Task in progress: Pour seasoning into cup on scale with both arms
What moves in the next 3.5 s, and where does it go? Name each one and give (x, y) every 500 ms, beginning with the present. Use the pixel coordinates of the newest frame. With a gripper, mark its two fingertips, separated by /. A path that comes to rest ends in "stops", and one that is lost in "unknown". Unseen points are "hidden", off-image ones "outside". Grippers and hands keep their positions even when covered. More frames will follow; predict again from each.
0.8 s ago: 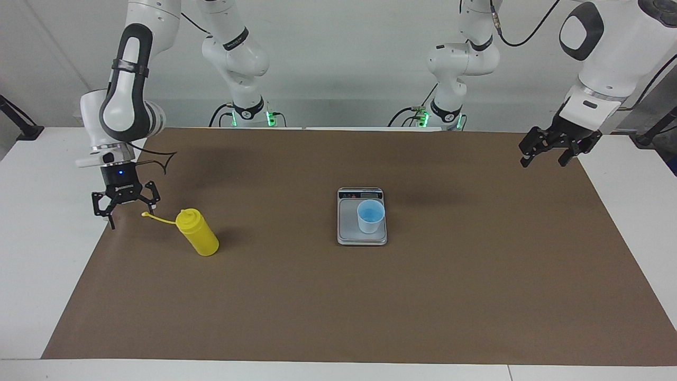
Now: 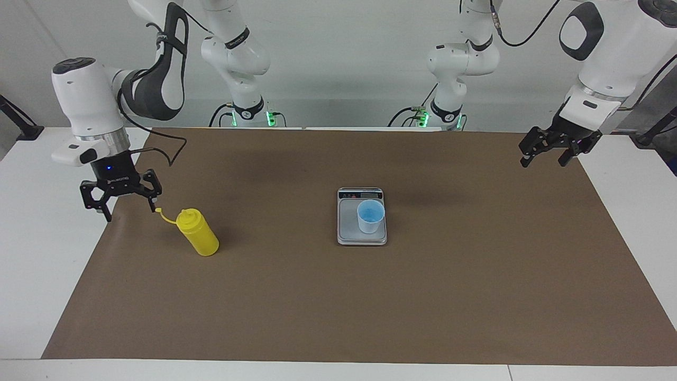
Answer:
robot's right gripper: (109, 220)/(150, 211) (134, 197)/(173, 196) (159, 169)/(194, 176) (171, 150)/(206, 157) (167, 147)/(202, 154) stops

